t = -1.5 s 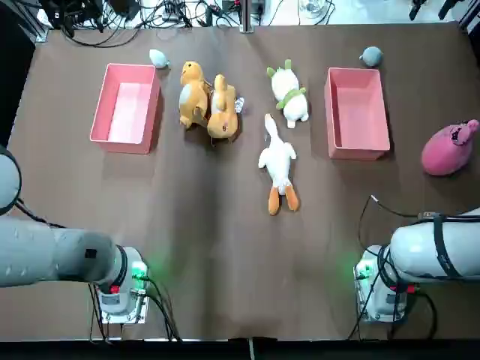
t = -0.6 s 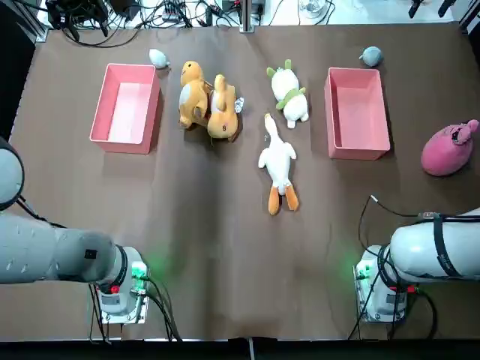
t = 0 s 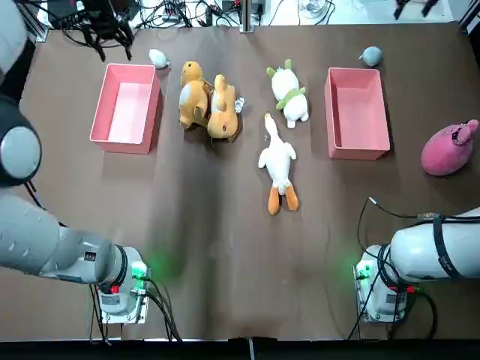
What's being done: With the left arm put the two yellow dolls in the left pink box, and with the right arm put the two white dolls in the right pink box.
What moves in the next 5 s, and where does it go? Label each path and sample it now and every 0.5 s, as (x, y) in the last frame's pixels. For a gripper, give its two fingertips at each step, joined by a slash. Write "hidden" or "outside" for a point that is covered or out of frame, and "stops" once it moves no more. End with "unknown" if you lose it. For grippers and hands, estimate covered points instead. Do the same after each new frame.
orange-yellow plush animal: (223, 111) (223, 111) (223, 111) (223, 111) (224, 110) (224, 109) (221, 108) (203, 107) (167, 106) (131, 105) (120, 108)
yellow plush duck: (193, 94) (193, 94) (193, 94) (193, 94) (193, 94) (193, 94) (192, 94) (188, 97) (188, 103) (188, 109) (187, 111)
white plush doll with green scarf: (289, 94) (289, 94) (289, 94) (289, 94) (289, 94) (290, 93) (304, 78) (329, 66) (342, 85) (356, 104) (360, 111)
left gripper: (103, 61)/(130, 59) (142, 68)/(166, 64) (180, 74)/(202, 69) (208, 80)/(227, 74) (214, 84)/(229, 78) (219, 86)/(229, 81) (214, 81)/(219, 78) (192, 78)/(198, 76) (155, 75)/(161, 73) (118, 72)/(125, 70) (104, 75)/(114, 72)
right gripper: (396, 19)/(424, 16) (356, 43)/(380, 42) (316, 68)/(337, 68) (288, 86)/(306, 87) (287, 92)/(303, 90) (287, 94)/(299, 90) (302, 74)/(311, 72) (328, 60)/(336, 58) (342, 80)/(351, 77) (355, 100)/(365, 97) (345, 111)/(357, 107)

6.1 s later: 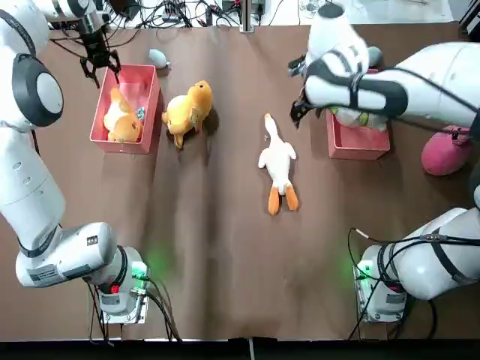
yellow plush duck: (187, 111) (187, 111) (187, 111) (187, 111) (187, 111) (187, 111) (187, 111) (181, 112) (162, 104) (128, 91) (118, 83)
white plush goose: (278, 163) (278, 163) (279, 161) (280, 154) (299, 119) (347, 91) (356, 85) (354, 90) (352, 88) (350, 87) (346, 91)
left gripper: (98, 88)/(119, 83) (121, 71)/(143, 68) (162, 72)/(181, 70) (186, 75)/(205, 75) (193, 90)/(210, 89) (190, 94)/(206, 94) (192, 93)/(200, 94) (185, 89)/(192, 91) (168, 81)/(175, 83) (138, 74)/(143, 76) (133, 70)/(136, 72)
right gripper: (297, 128)/(318, 118) (270, 147)/(288, 147) (270, 152)/(285, 151) (273, 144)/(283, 143) (293, 103)/(302, 101) (343, 79)/(350, 75) (352, 75)/(358, 71) (348, 83)/(354, 77) (346, 82)/(352, 76) (349, 62)/(362, 57) (370, 21)/(393, 16)

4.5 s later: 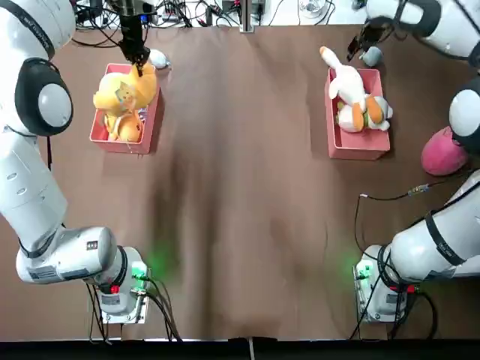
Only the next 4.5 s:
yellow plush duck: (125, 90) (118, 82) (121, 83) (124, 85) stops
left gripper: (137, 74)/(141, 76) (133, 70)/(136, 72) (138, 78)/(142, 76) (141, 84)/(145, 80) (142, 86)/(143, 80) (128, 63)/(112, 50) (111, 44)/(86, 33) (104, 46)/(77, 41) (96, 49)/(67, 49) (90, 51)/(60, 55)
right gripper: (349, 61)/(363, 56) (372, 19)/(395, 13) (393, 4)/(418, 1) (400, 3)/(427, 0) (404, 3)/(433, 1) (402, 1)/(431, 0) stops

